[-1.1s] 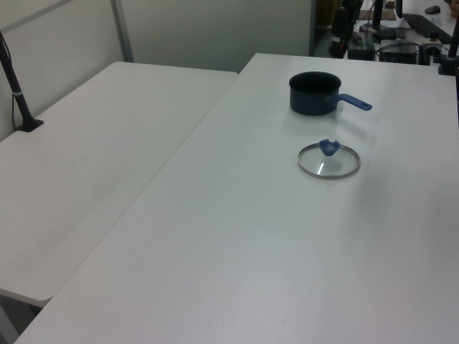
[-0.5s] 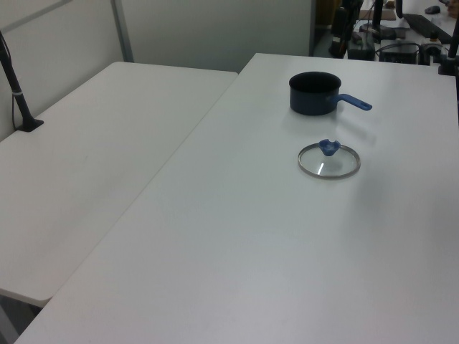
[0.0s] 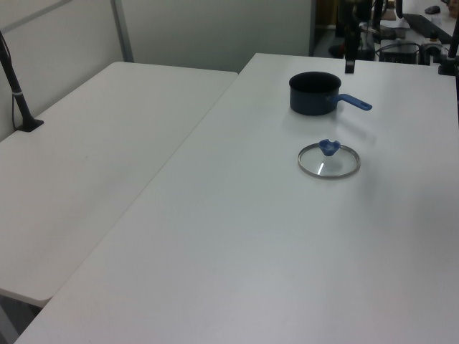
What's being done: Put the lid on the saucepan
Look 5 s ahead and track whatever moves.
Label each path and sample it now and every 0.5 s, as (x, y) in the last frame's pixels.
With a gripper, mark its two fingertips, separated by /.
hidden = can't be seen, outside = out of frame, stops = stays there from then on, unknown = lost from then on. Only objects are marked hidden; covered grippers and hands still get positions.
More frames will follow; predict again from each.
glass lid with blue knob: (329, 159) (329, 159) (329, 159) (327, 145) (318, 109) (306, 64) (312, 72) (318, 77) (321, 80) stops
gripper: (351, 60)/(349, 74) (341, 103)/(338, 119) (332, 141)/(323, 157) (327, 145)/(322, 155) (314, 85)/(307, 94) (310, 51)/(301, 58) (317, 62)/(308, 70) (322, 70)/(314, 78) (326, 64)/(313, 78) (328, 36)/(309, 44) (342, 54)/(322, 65)

